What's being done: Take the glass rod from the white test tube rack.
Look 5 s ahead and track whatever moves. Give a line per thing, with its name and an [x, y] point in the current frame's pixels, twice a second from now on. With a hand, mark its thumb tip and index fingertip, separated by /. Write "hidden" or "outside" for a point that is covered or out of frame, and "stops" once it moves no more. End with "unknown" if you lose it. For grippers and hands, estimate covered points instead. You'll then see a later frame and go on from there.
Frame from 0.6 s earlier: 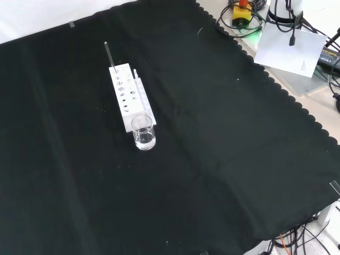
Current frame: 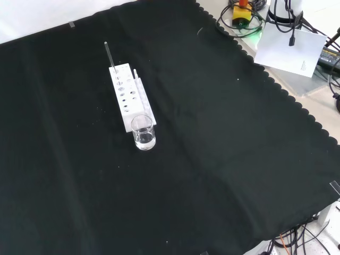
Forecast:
white five-fingered robot hand: outside outside outside outside [131, 8]/[95, 2] [117, 18]/[80, 11] [109, 29]/[74, 25] [109, 38]/[77, 36] [116, 43]/[84, 42] [117, 48]/[87, 49] [117, 50]/[94, 54]

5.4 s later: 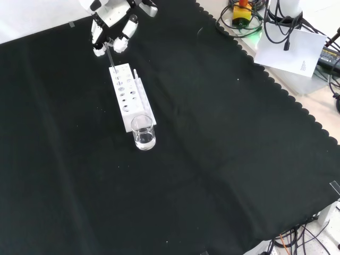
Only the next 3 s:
glass rod: [114, 66] [117, 65] [113, 66] [113, 66] [116, 63] [113, 54] [115, 42]
white five-fingered robot hand: [118, 50]/[101, 54] [118, 52]/[110, 55] [115, 52]/[105, 55] [116, 50]/[105, 54] [116, 49]/[110, 51] [115, 37]/[109, 41] [120, 17]/[113, 20]

